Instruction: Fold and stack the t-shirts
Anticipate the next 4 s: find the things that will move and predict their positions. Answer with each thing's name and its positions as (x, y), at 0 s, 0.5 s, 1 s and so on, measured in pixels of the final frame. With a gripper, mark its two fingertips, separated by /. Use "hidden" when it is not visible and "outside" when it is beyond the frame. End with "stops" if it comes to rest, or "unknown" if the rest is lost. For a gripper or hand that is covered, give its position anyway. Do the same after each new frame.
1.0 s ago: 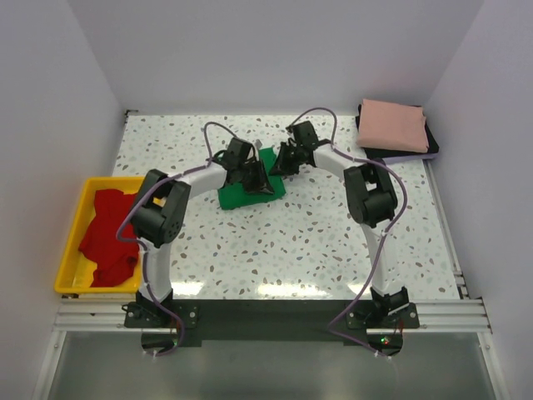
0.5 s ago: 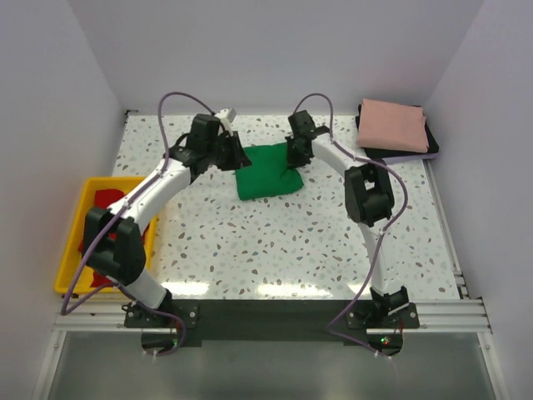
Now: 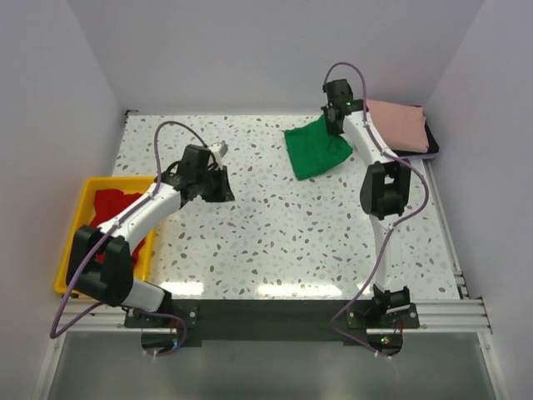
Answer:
green t-shirt: (316, 148) (344, 124) (354, 117) (368, 111) (383, 107) (387, 119) stops
robot's left gripper: (231, 198)/(233, 198) (228, 205)/(231, 205) (230, 208)/(232, 208) (230, 210)/(233, 210) (231, 211)/(233, 212) (232, 213)/(234, 214) (233, 213)/(235, 213) (229, 204)/(232, 204) (221, 203)/(224, 204)
robot's right gripper: (336, 133)/(336, 133) (358, 104)/(358, 104) (367, 96)/(367, 96) (381, 92)/(382, 91) (402, 89)/(402, 89) (402, 99)/(422, 98) (394, 100)/(422, 102) (334, 131)/(363, 132) (307, 198)/(333, 197)

